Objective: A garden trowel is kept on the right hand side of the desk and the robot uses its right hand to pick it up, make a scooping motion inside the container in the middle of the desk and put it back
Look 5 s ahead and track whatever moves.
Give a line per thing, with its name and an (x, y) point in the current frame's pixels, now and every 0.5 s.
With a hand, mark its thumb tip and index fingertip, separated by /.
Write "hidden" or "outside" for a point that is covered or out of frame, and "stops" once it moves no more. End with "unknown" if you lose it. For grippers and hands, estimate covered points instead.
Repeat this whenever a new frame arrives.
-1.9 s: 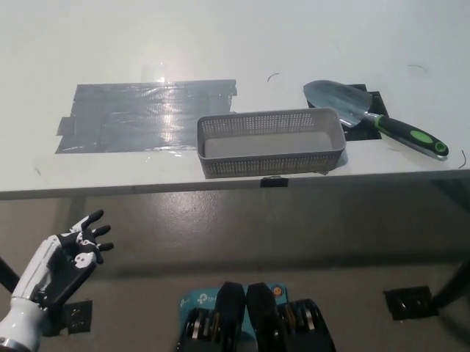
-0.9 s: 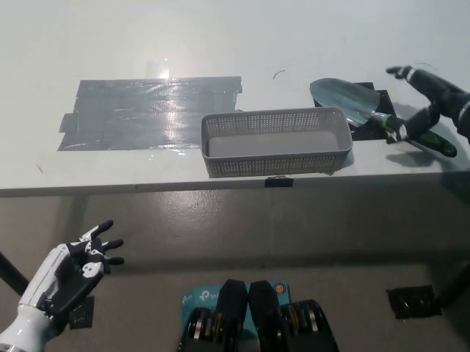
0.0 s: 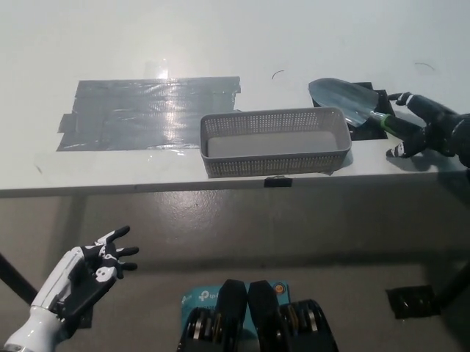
garden trowel with black and green handle: (377, 118) (377, 118) (377, 118) (385, 109) (387, 105) (378, 110) (373, 114) (365, 116) (369, 117) (413, 84) (395, 68)
left robot hand: (110, 247)/(129, 228) (112, 245)/(131, 226) (119, 241)/(138, 219) (120, 240)/(139, 218) (126, 241)/(146, 217) (133, 246)/(155, 221) (129, 260)/(152, 235) (127, 265)/(150, 241) (128, 264)/(151, 241) (126, 266)/(148, 243) (125, 271)/(148, 250)
right robot hand: (387, 154)/(388, 98) (399, 159)/(412, 112) (395, 156)/(406, 111) (414, 142)/(411, 106) (422, 133)/(411, 103) (409, 140)/(403, 112) (400, 146)/(398, 118) (389, 150)/(391, 121) (395, 150)/(398, 119) (442, 105)/(436, 79) (432, 94)/(423, 60)

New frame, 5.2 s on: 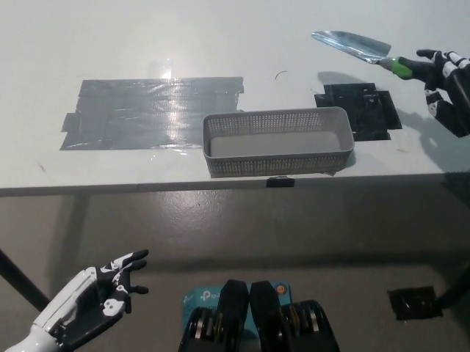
garden trowel with black and green handle: (388, 62) (397, 84) (405, 106) (405, 121) (402, 136) (381, 116) (375, 105) (376, 123) (352, 122) (307, 122) (278, 135)
left robot hand: (125, 274)/(148, 252) (125, 273)/(148, 252) (127, 264)/(150, 243) (129, 252)/(154, 232) (135, 245)/(159, 224) (145, 246)/(169, 224) (148, 243)/(171, 221) (151, 238)/(174, 216) (157, 238)/(180, 215) (165, 238)/(188, 216) (170, 240)/(192, 219)
right robot hand: (428, 89)/(417, 53) (448, 114)/(431, 76) (459, 128)/(438, 101) (460, 136)/(436, 115) (455, 133)/(430, 124) (433, 103)/(429, 91) (416, 88)/(416, 76) (408, 104)/(411, 91) (381, 103)/(382, 89) (333, 103)/(332, 89) (304, 119)/(308, 108)

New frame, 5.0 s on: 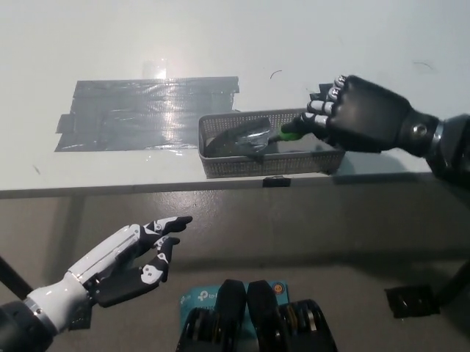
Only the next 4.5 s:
garden trowel with black and green handle: (278, 135) (282, 137) hidden (369, 76) (366, 104) (375, 108) (371, 109) stops
left robot hand: (170, 240)/(192, 219) (168, 248)/(190, 226) (162, 257)/(183, 236) (154, 266)/(177, 244) (144, 279)/(166, 257) (143, 282)/(165, 260) (143, 283)/(165, 260) (142, 289)/(164, 267) (141, 287)/(163, 264) (142, 294)/(164, 271)
right robot hand: (304, 119)/(308, 108) (328, 142)/(311, 125) outside (409, 88)/(392, 62) (398, 120)/(389, 96) (390, 146)/(393, 111) (383, 159)/(383, 106) (429, 115)/(438, 41) (417, 298)/(430, 259) (427, 319)/(433, 279)

